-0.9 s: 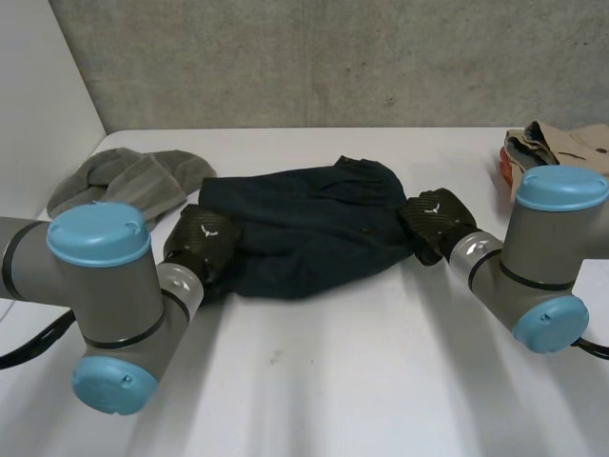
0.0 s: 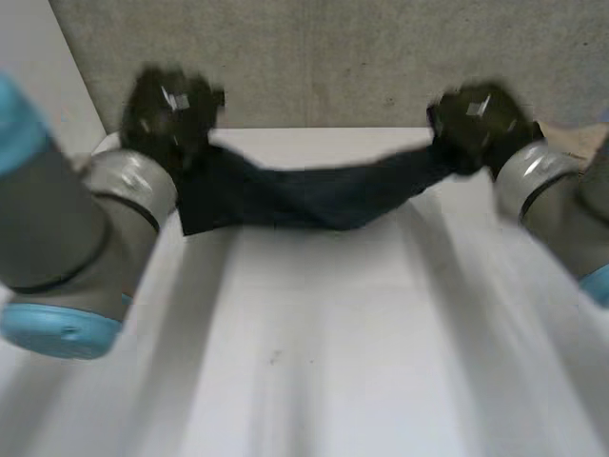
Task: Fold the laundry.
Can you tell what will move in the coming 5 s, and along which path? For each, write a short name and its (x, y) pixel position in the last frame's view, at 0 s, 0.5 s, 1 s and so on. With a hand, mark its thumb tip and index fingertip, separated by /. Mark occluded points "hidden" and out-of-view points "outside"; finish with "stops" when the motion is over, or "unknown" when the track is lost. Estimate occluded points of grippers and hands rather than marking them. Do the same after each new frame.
dark navy shorts: (306, 190) (325, 284) (322, 288) (322, 250) (311, 175) (295, 180) (319, 246) (319, 244) (313, 234) (314, 225) (316, 234)
left robot hand: (195, 157)/(219, 107) (226, 219)/(244, 189) (207, 259)/(243, 204) (203, 197)/(229, 151) (200, 148)/(219, 109) (166, 41)/(190, 5) (208, 105)/(215, 8) (226, 341)/(255, 297) (229, 328)/(252, 274) (226, 292)/(249, 248) (215, 275)/(236, 231)
right robot hand: (457, 167)/(433, 124) (424, 200)/(399, 171) (447, 244)/(406, 200) (455, 182)/(427, 144) (462, 133)/(444, 100) (467, 51)/(445, 21) (425, 118)/(422, 21) (454, 278)/(425, 234) (430, 289)/(401, 238) (422, 259)/(396, 219) (413, 239)/(389, 203)

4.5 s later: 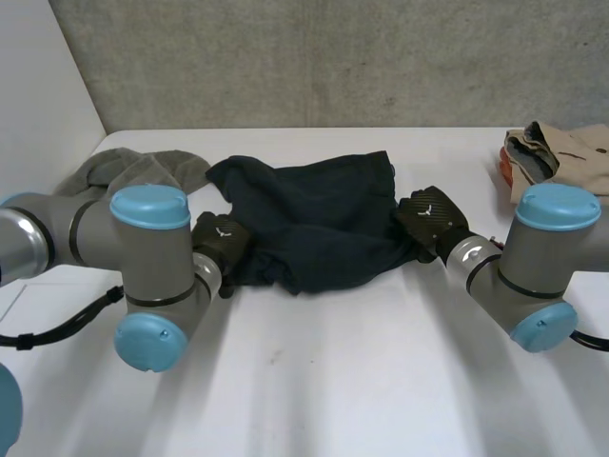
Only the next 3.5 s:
dark navy shorts: (314, 225) (316, 234) (317, 243) (319, 252) (331, 243) (314, 167) (320, 235) (326, 304)
left robot hand: (226, 292)/(249, 248) (215, 275)/(236, 231) (204, 257)/(223, 215) (193, 240)/(209, 198) (222, 234)/(247, 190) (211, 129)/(223, 81) (218, 259)/(234, 222) (226, 390)/(245, 363)
right robot hand: (422, 259)/(396, 219) (413, 239)/(389, 203) (404, 220)/(383, 187) (395, 200)/(376, 171) (416, 169)/(390, 135) (433, 81)/(418, 33) (453, 208)/(432, 163) (473, 335)/(445, 293)

